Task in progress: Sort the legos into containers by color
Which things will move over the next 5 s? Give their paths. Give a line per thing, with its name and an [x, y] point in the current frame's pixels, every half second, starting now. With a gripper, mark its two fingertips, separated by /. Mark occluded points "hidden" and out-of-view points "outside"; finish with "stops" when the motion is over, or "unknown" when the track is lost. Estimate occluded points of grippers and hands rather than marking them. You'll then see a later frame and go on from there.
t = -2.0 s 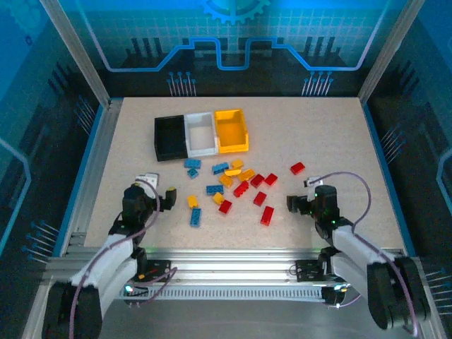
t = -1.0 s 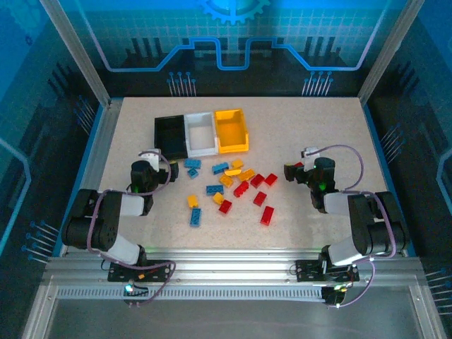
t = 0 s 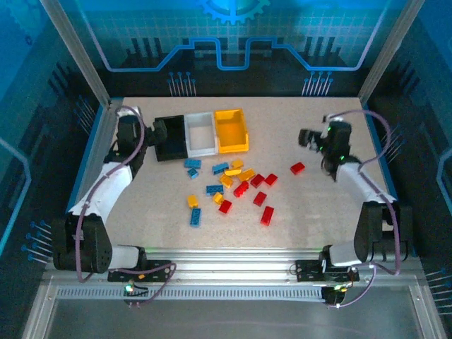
red lego brick: [297, 168] [297, 168] [297, 168] [297, 168] [297, 168] [298, 168] [299, 169] [299, 169] [296, 162] [248, 124] [234, 135]
robot's left gripper: [133, 133]/[158, 126] [151, 162]/[172, 148] [164, 193]/[183, 180] [167, 199]/[185, 184] [167, 198]/[185, 182] [165, 197]/[183, 181] [163, 197]/[182, 181] [162, 198]/[181, 181] [164, 196]/[182, 178] [166, 197]/[183, 179] [162, 199]/[179, 180]
robot's right gripper: [305, 133]/[329, 137] [295, 143]/[317, 155] [286, 186]/[308, 198] [291, 177]/[311, 191] [292, 174]/[310, 188] [288, 163]/[302, 174] [290, 167]/[301, 177] [294, 169]/[301, 175] [291, 164]/[298, 169] [238, 120]/[245, 123] [227, 135]/[233, 137]

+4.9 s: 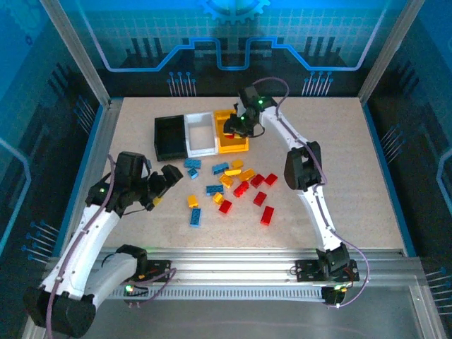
black bin: [171, 138] [188, 137] [228, 112] [228, 113] [228, 113] [228, 114] [215, 124] stops
white bin: [201, 134] [218, 134] [254, 121] [254, 122] [254, 122] [255, 123] [244, 130] stops
yellow bin: [232, 131] [249, 131] [280, 133] [281, 133] [282, 133] [282, 133] [274, 136] stops
red lego brick: [230, 134] [248, 141] [284, 144] [285, 144] [285, 144] [286, 143] [279, 147] stops
robot's left gripper: [163, 196]/[180, 178] [162, 203]/[180, 184] [166, 197]/[184, 179] [170, 194]/[187, 176] [168, 197]/[184, 179] [164, 203]/[181, 185] [167, 202]/[183, 184] [173, 198]/[190, 181] [176, 196]/[193, 179] [174, 196]/[191, 180] [173, 199]/[190, 183]
robot's right gripper: [225, 133]/[231, 135] [242, 139]/[248, 141] [264, 133]/[280, 138] [276, 139]/[293, 145] [288, 138]/[301, 144] [291, 142]/[295, 143] [281, 144]/[289, 146] [278, 158]/[292, 163] [269, 177]/[282, 184] [266, 176]/[276, 182] [269, 178]/[274, 181]

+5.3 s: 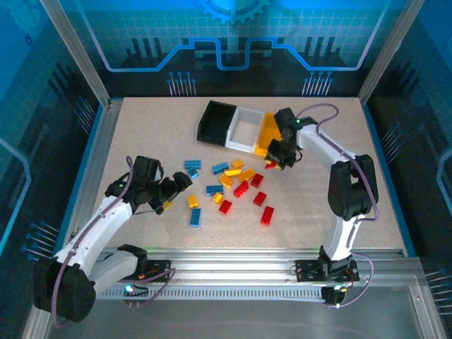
red lego brick: [271, 164] [271, 150] [271, 138] [271, 138] [271, 138] [271, 138] [271, 138] [271, 138] [271, 138] [271, 138] hidden
long red lego brick: [267, 215] [267, 215] [267, 215] [267, 215] [267, 215] [266, 215] [265, 215] [266, 211] [272, 166] [273, 134] [270, 141]
robot's left gripper: [172, 202]/[190, 186] [171, 206]/[188, 189] [172, 211]/[190, 195] [182, 205]/[202, 191] [187, 197]/[206, 184] [185, 202]/[205, 191] [182, 208]/[203, 199] [182, 207]/[202, 198] [183, 206]/[204, 197] [179, 209]/[200, 200] [178, 209]/[199, 199]
robot's right gripper: [269, 163]/[274, 166] [272, 129]/[278, 133] [269, 129]/[279, 135] [264, 170]/[280, 174] [260, 211]/[277, 213] [264, 211]/[279, 216] [261, 212]/[274, 215] [262, 211]/[269, 213] [274, 158]/[280, 161] [270, 128]/[277, 132] [269, 134]/[282, 140]

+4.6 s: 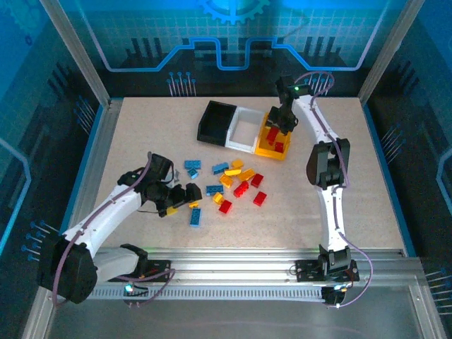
long red lego brick: [273, 133] [269, 143] hidden [268, 147] stops
red lego brick: [260, 198] [260, 198] [260, 198] [260, 198] [262, 196] [266, 193] [270, 189] [278, 147] [278, 136] [277, 134] hidden
robot's left gripper: [178, 210]/[199, 200] [179, 211]/[199, 200] [180, 219]/[200, 207] [180, 217]/[200, 205] [179, 215]/[199, 204] [178, 216]/[198, 205] [180, 215]/[200, 204] [180, 216]/[199, 204] [177, 222]/[196, 209] [175, 224]/[194, 212] [175, 225]/[194, 213]
robot's right gripper: [269, 129]/[277, 133] [268, 137]/[282, 142] [260, 186]/[275, 189] [252, 197]/[267, 199] [253, 198]/[266, 201] [259, 198]/[266, 200] [266, 188]/[273, 190] [276, 133]/[282, 137] [273, 137]/[280, 140] [270, 135]/[281, 141] [260, 141]/[274, 147]

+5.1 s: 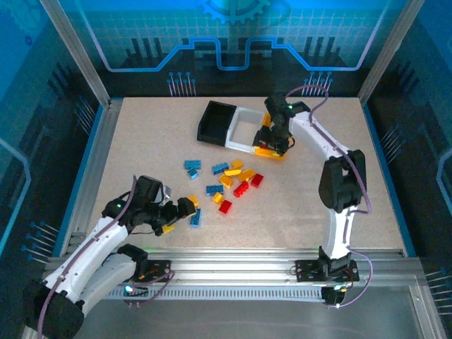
long blue lego brick: [195, 218] [195, 218] [195, 218] [195, 218] [195, 218] [198, 195] [212, 148] [218, 133] [215, 129] [213, 128] hidden
robot's left gripper: [175, 225]/[194, 213] [176, 226]/[194, 214] [179, 225]/[197, 219] [186, 223]/[203, 221] [193, 220]/[200, 219] [198, 202]/[206, 201] [213, 143]/[220, 141] [213, 129]/[220, 126] [211, 136]/[221, 130] [195, 156]/[208, 154] [214, 166]/[225, 168]
robot's right gripper: [258, 147]/[272, 153] [245, 191]/[260, 194] [246, 199]/[262, 201] [247, 197]/[263, 200] [249, 193]/[264, 197] [255, 186]/[270, 191] [260, 186]/[276, 191] [263, 190]/[280, 193] [264, 191]/[281, 195] [257, 196]/[274, 199] [259, 196]/[276, 199]

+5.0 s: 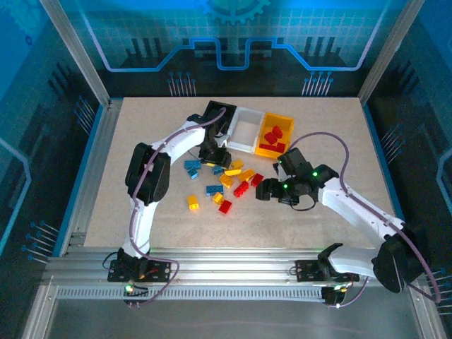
long blue lego brick: [220, 168] [220, 169] [216, 164] [204, 140] [213, 129] [219, 127] [220, 130] stops
robot's left gripper: [214, 166]/[225, 168] [214, 169]/[223, 171] [214, 169]/[219, 170] [204, 132]/[208, 131] [214, 126]/[218, 124] [213, 126]/[221, 121] [209, 130]/[220, 123] [193, 162]/[208, 159] [182, 181]/[199, 179] [186, 177]/[203, 175] [189, 173]/[202, 172]
robot's right gripper: [259, 196]/[276, 199] [261, 196]/[279, 200] [260, 196]/[278, 199] [256, 192]/[273, 195] [258, 189]/[276, 192] [263, 187]/[280, 190] [262, 187]/[279, 192] [259, 197]/[276, 203] [246, 198]/[264, 202] stops

